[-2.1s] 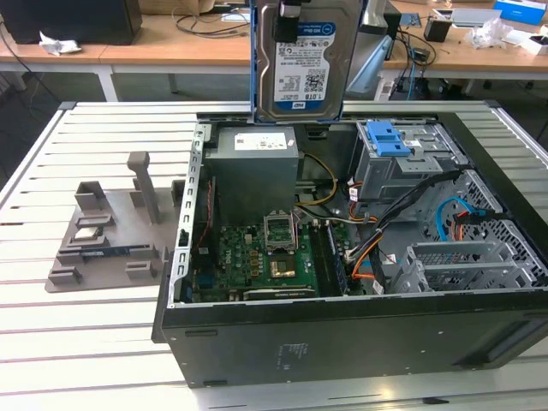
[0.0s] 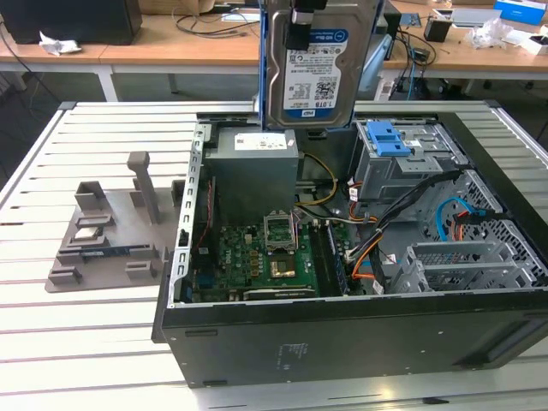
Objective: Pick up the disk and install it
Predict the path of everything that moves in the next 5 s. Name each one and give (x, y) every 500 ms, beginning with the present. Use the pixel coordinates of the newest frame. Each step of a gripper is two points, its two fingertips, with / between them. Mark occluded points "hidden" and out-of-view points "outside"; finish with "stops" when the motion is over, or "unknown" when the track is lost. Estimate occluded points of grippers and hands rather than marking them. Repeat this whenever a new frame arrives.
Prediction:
hard disk in blue caddy: (317, 57) (322, 64) (327, 72) (333, 79) (337, 86) (340, 89) (343, 93) (346, 98) (351, 104) (356, 111) (361, 118)
black robot gripper: (297, 48)/(296, 37) (302, 55)/(301, 43) (307, 62)/(306, 50) (312, 69)/(311, 57) (317, 76)/(315, 63) (318, 79)/(316, 66) (320, 83)/(319, 69) (324, 87)/(322, 74) (328, 96)/(326, 81) (333, 104)/(331, 89) (337, 112)/(335, 97)

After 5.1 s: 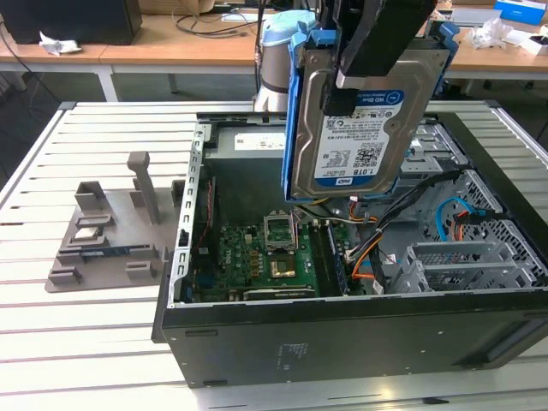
hard disk in blue caddy: (362, 119) (372, 124) (382, 129) (391, 134) (414, 134) (433, 134) (454, 135) (479, 135) (497, 136) (514, 136) (533, 137)
black robot gripper: (338, 114)/(336, 98) (348, 119)/(345, 104) (357, 125)/(354, 109) (366, 130)/(363, 114) (390, 131)/(386, 115) (410, 131)/(405, 115) (433, 131)/(427, 115) (461, 132)/(454, 115) (480, 132)/(472, 116) (499, 133)/(490, 117) (522, 134)/(512, 117)

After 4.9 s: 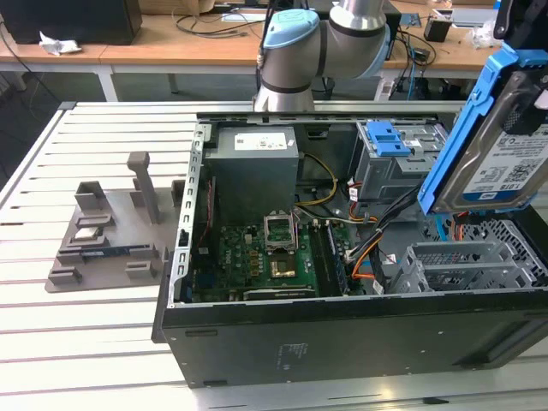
hard disk in blue caddy: (528, 137) (541, 140) (546, 144) (546, 154) (544, 164) (540, 171) (536, 177) (534, 185) (533, 194) (531, 203) (526, 206)
black robot gripper: (517, 134)/(508, 117) (535, 135)/(528, 119) (546, 137)/(546, 121) (546, 150)/(541, 134) (543, 161)/(534, 145) (536, 170)/(527, 154) (532, 176)/(524, 160) (530, 185)/(522, 169) (529, 196)/(520, 180) (528, 206)/(519, 190) (523, 209)/(515, 193)

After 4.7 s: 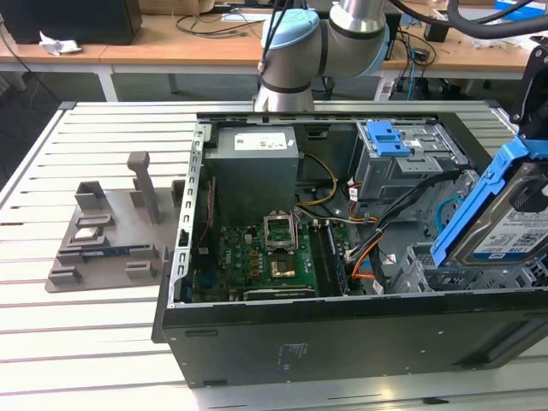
hard disk in blue caddy: (531, 207) (523, 205) (516, 202) (508, 200) (505, 199) (505, 199) (502, 200) (500, 203) (496, 209) (491, 216) (484, 224)
black robot gripper: (527, 211)/(519, 194) (521, 208)/(512, 192) (514, 205)/(506, 189) (507, 202)/(499, 187) (504, 200)/(497, 186) (504, 201)/(496, 186) (501, 202)/(493, 187) (499, 205)/(491, 190) (495, 211)/(488, 197) (489, 218)/(482, 205) (482, 228)/(475, 214)

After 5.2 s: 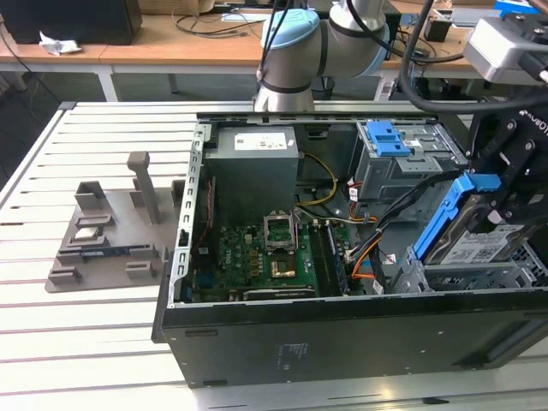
hard disk in blue caddy: (481, 228) (470, 243) (459, 259) (450, 271) stops
black robot gripper: (479, 231)/(473, 218) (478, 234)/(467, 214) (477, 236)/(462, 210) (475, 237)/(458, 208) (471, 232)/(460, 214) (467, 228)/(461, 219) (471, 225)/(466, 218) (477, 223)/(473, 216) (484, 222)/(479, 214) (490, 220)/(485, 212) (496, 225)/(481, 205)

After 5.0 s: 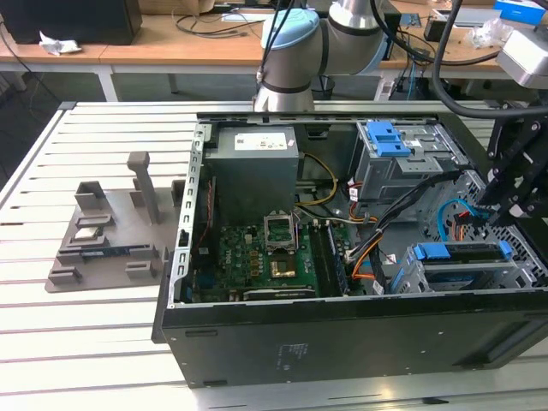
black robot gripper: (496, 225)/(481, 205) (496, 220)/(482, 200) (492, 219)/(479, 199) (492, 223)/(479, 203) (490, 222)/(480, 208) (486, 219)/(482, 213) (487, 227)/(482, 220) (488, 235)/(483, 228) (487, 242)/(482, 234) (485, 247)/(479, 240) (481, 248)/(477, 242)

